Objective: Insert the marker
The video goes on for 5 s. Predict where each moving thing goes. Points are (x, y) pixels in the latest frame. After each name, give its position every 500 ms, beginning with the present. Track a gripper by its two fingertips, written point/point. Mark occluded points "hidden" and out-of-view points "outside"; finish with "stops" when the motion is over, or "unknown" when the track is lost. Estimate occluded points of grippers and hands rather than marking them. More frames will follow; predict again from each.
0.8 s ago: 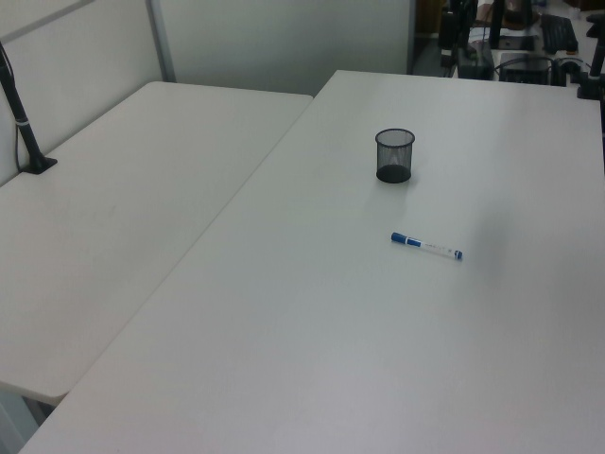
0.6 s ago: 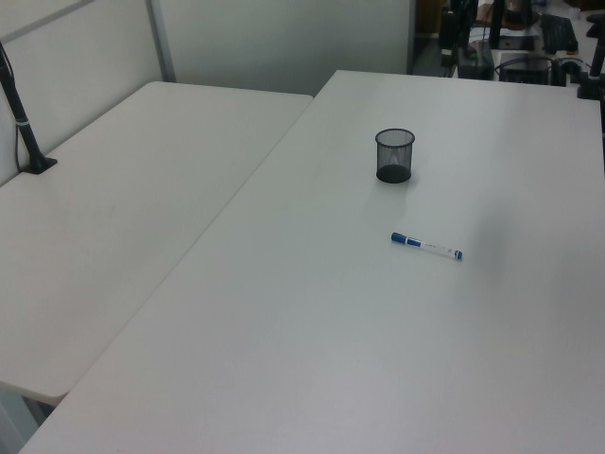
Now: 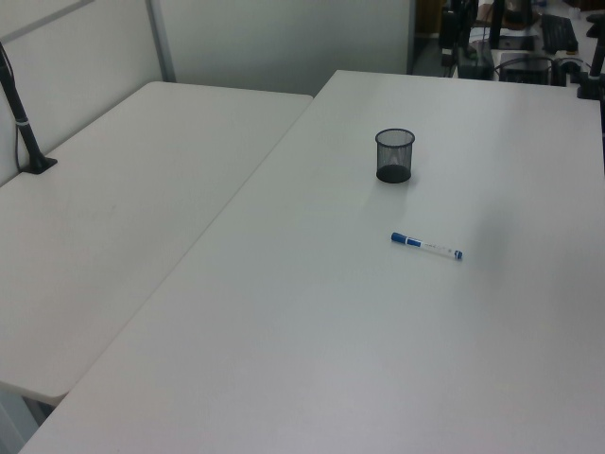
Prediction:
blue and white marker: (426, 246) (426, 246) (426, 246) (426, 246) (426, 246) (426, 246) (426, 246) (424, 242) (410, 209) (398, 136) (393, 97)
gripper: (461, 47)/(446, 65) (461, 48)/(447, 66) (462, 73)/(456, 93) (441, 132)/(434, 155) (422, 185)/(410, 207) (411, 216)/(399, 236) (407, 230)/(397, 248) (402, 238)/(399, 244) (385, 202)/(382, 206) (380, 108)/(376, 111) (379, 72)/(375, 75)

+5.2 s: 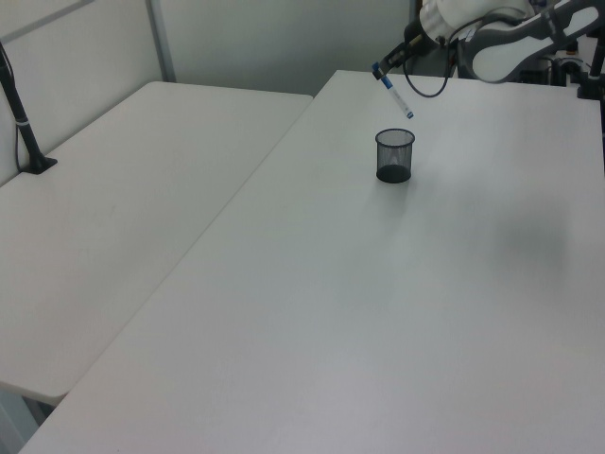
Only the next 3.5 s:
blue and white marker: (392, 91) (388, 113) (392, 152) stops
gripper: (380, 73)/(376, 76) (374, 97)/(370, 100) (376, 96)/(367, 103) (384, 83)/(366, 96) (413, 72)/(389, 90) (460, 64)/(433, 81) (468, 55)/(448, 74) (464, 53)/(446, 71)

